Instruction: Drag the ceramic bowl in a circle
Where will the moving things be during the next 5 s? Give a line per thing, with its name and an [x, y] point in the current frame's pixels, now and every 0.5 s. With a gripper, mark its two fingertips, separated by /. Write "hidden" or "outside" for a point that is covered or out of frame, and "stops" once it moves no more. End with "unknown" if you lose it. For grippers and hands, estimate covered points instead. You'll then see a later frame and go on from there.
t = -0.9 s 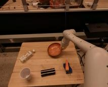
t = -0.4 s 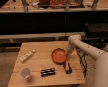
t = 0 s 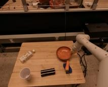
orange ceramic bowl: [64, 53] [63, 49] [57, 49] [57, 54] [62, 56] [64, 50] [58, 49] [56, 53] [62, 54] [62, 52] [59, 50]
robot's right gripper: [71, 53]/[71, 53] [70, 49]/[70, 49] [63, 48]/[63, 48] [64, 52]/[63, 52] [69, 54]/[69, 54] [71, 49]/[71, 49] [66, 47]/[65, 47] [62, 51]/[62, 51] [70, 53]/[69, 53] [74, 49]/[73, 49] [70, 47]/[69, 46]

